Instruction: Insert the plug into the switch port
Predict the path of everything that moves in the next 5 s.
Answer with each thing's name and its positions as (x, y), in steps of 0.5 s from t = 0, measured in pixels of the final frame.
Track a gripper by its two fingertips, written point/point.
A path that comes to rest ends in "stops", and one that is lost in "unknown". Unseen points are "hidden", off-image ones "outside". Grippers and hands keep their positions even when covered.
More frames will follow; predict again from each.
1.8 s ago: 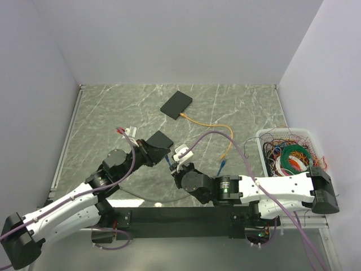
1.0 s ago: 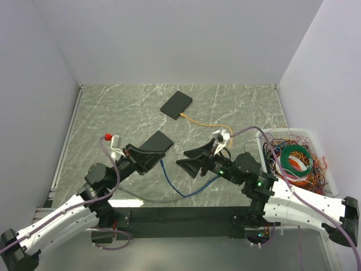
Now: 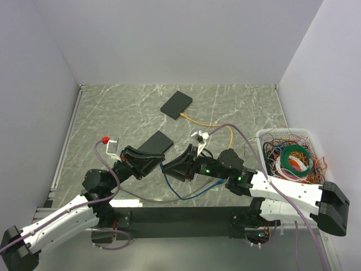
blue ethernet cable: (188, 198) (188, 199) (188, 199) (190, 199) (207, 202) (216, 205) (209, 198) (203, 193) (200, 191) stops
robot's left gripper: (164, 155)/(164, 156) (164, 155)/(164, 156) (164, 155)/(164, 156) (159, 152)/(161, 159) (151, 146)/(163, 146) (134, 140)/(148, 135) (132, 139)/(144, 133) (136, 138)/(147, 133) (139, 140)/(149, 135) (140, 140)/(150, 136) (143, 141)/(152, 137)
robot's right gripper: (162, 170)/(163, 166) (161, 168)/(162, 165) (160, 167)/(160, 166) (163, 166)/(163, 165) (173, 170)/(174, 169) (176, 175)/(177, 174) (167, 171)/(169, 170) (162, 167)/(163, 166) stops

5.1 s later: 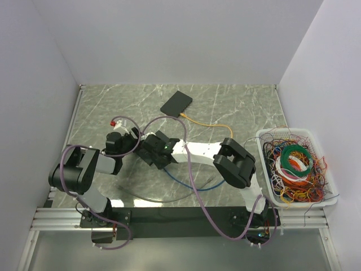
black network switch: (155, 148) (155, 147) (156, 146) (156, 146) (157, 145) (157, 145) (158, 144) (158, 144) (158, 142) (157, 140) (156, 139)
blue ethernet cable: (199, 190) (199, 187) (199, 187) (199, 187) (200, 186) (201, 184) (202, 182) (202, 182) (201, 181) (200, 179) (199, 179)
robot's left gripper: (144, 141)/(152, 137) (146, 139)/(153, 136) (146, 139)/(153, 136) (147, 139)/(153, 136) (148, 139)/(155, 137) (152, 138)/(157, 138) (153, 138)/(158, 137) (154, 137)/(158, 136) (154, 134)/(158, 134) (154, 132)/(157, 132) (154, 129)/(157, 130)
robot's right gripper: (161, 165)/(162, 164) (162, 164)/(164, 163) (162, 164)/(164, 163) (162, 164)/(164, 163) (164, 162)/(165, 161) (165, 161)/(167, 160) (166, 159)/(167, 158) (166, 158)/(168, 157) (166, 156)/(167, 155) (164, 155)/(166, 154) (163, 154)/(165, 153)

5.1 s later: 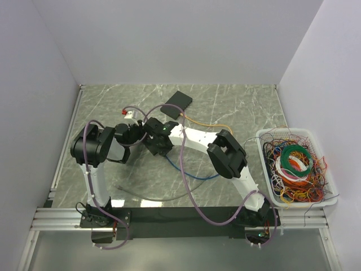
black network switch: (156, 138) (154, 134) (154, 133) (154, 132) (152, 132) (150, 133) (148, 134) (138, 148) (135, 151) stops
blue ethernet cable: (199, 178) (194, 172) (194, 172) (192, 172) (191, 172) (190, 173) (190, 173) (181, 178) (180, 182) stops
robot's left gripper: (154, 129)/(157, 129) (156, 128)/(158, 128) (162, 135)/(163, 135) (160, 137)/(163, 136) (140, 131)/(148, 128) (128, 144)/(137, 139) (126, 147)/(135, 142) (126, 149)/(134, 144) (123, 149)/(131, 144) (108, 144)/(121, 134) (94, 141)/(108, 132)
robot's right gripper: (163, 154)/(164, 153) (154, 145)/(156, 144) (155, 144)/(164, 140) (159, 131)/(169, 127) (160, 112)/(170, 111) (155, 120)/(165, 120) (149, 123)/(158, 123) (134, 139)/(142, 136) (142, 141)/(150, 133) (135, 185)/(141, 174) (122, 192)/(127, 182)

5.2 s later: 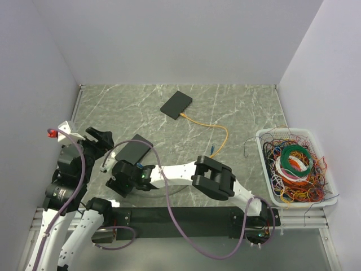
grey ethernet cable: (165, 195) (165, 195) (171, 197) (190, 196) (198, 197) (200, 198) (203, 194) (210, 192) (212, 193) (214, 194) (216, 195)
robot's left gripper: (94, 141)/(109, 132) (95, 141)/(110, 132) (94, 141)/(110, 132) (99, 140)/(114, 132) (124, 139)/(135, 138) (140, 142)/(145, 149) (137, 140)/(144, 143) (128, 144)/(138, 139) (114, 145)/(127, 136) (112, 151)/(125, 142) (120, 151)/(131, 142)
robot's right gripper: (118, 192)/(123, 182) (119, 188)/(121, 184) (124, 188)/(124, 188) (147, 179)/(147, 179) (158, 171)/(158, 171) (164, 171)/(164, 171) (166, 169)/(166, 169) (173, 165)/(173, 165) (174, 166)/(174, 166) (177, 167)/(177, 167) (179, 167)/(179, 167)

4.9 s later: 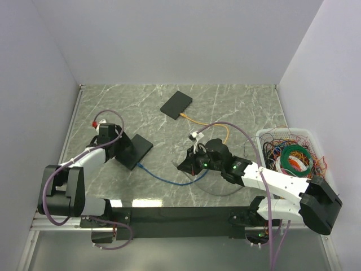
black network switch: (134, 151) (144, 153) (148, 154) (152, 155) (156, 155) stops
blue ethernet cable: (182, 184) (194, 178) (199, 175) (200, 180) (201, 184) stops
grey ethernet cable: (215, 195) (217, 195) (220, 196) (222, 197) (222, 198) (221, 200) (221, 200) (218, 197) (215, 196) stops
robot's left gripper: (119, 151)/(130, 142) (133, 154)/(145, 146) (129, 142)/(141, 135) (147, 141)/(158, 137) (158, 131)/(169, 129) (137, 126)/(153, 121) (132, 137)/(148, 132) (148, 137)/(163, 137) (154, 138)/(166, 139) (150, 142)/(160, 142) (154, 143)/(161, 143)
robot's right gripper: (179, 167)/(179, 167) (179, 167)/(179, 167) (184, 165)/(184, 165) (185, 167)/(185, 167) (185, 168)/(185, 168) (187, 172)/(187, 172) (186, 170)/(186, 170) (178, 167)/(178, 167) (175, 167)/(175, 167) stops

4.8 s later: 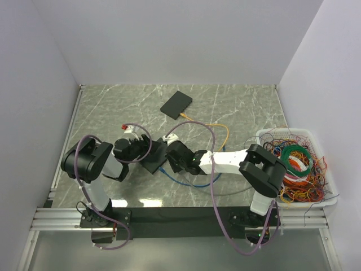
robot's left gripper: (153, 143)/(161, 143) (155, 143)/(162, 143) (156, 143)/(162, 143) (156, 143)/(162, 143) (157, 143)/(162, 144) (157, 143)/(162, 143) (159, 141)/(164, 142) (160, 141)/(164, 142) (161, 141)/(166, 142) (162, 141)/(166, 142) (164, 139)/(165, 139)

